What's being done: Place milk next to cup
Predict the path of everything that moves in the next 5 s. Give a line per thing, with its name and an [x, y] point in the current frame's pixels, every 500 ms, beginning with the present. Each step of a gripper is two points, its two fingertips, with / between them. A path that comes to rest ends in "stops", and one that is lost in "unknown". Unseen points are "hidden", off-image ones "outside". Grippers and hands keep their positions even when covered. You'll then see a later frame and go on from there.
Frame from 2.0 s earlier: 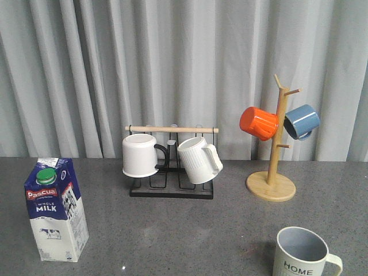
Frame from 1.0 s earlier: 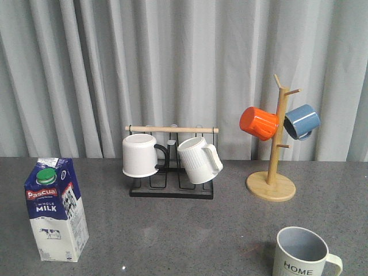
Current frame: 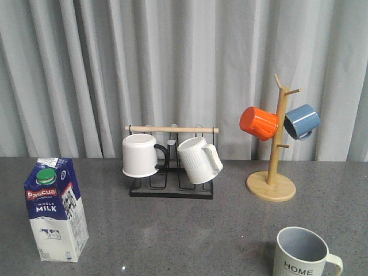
white HOME mug: [305, 255] [305, 255] [305, 255] [305, 255] [305, 255] [305, 256] [267, 230] [223, 230] [220, 236] stops
robot's right gripper: outside outside outside outside outside [330, 275]/[342, 274] [290, 230]/[292, 229] [242, 229]/[243, 228] [239, 237]/[250, 232] [256, 225]/[270, 218] outside

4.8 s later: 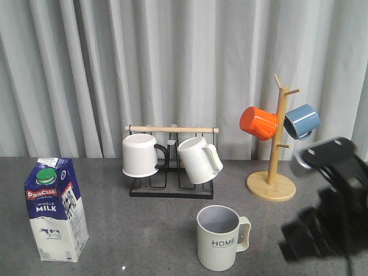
blue and white milk carton: [56, 210] [56, 210] [56, 210] [56, 210] [56, 210] [56, 210] [61, 208] [79, 196] [131, 191] [141, 206] [150, 221]
robot's left gripper: outside outside outside [2, 128]/[34, 127] [29, 162]/[56, 160] [34, 176]/[61, 175] [41, 185]/[61, 184] [60, 170]/[78, 167] [116, 167]/[132, 166] [142, 198]/[159, 203] [144, 199]/[160, 204]
robot's right gripper: [287, 229]/[295, 225] outside outside stops

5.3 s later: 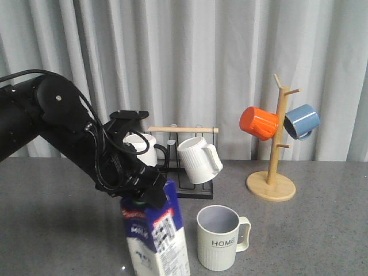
robot's left gripper: [142, 199]/[162, 204] [135, 184]/[160, 191] [82, 109]/[85, 109] outside outside outside outside outside stops

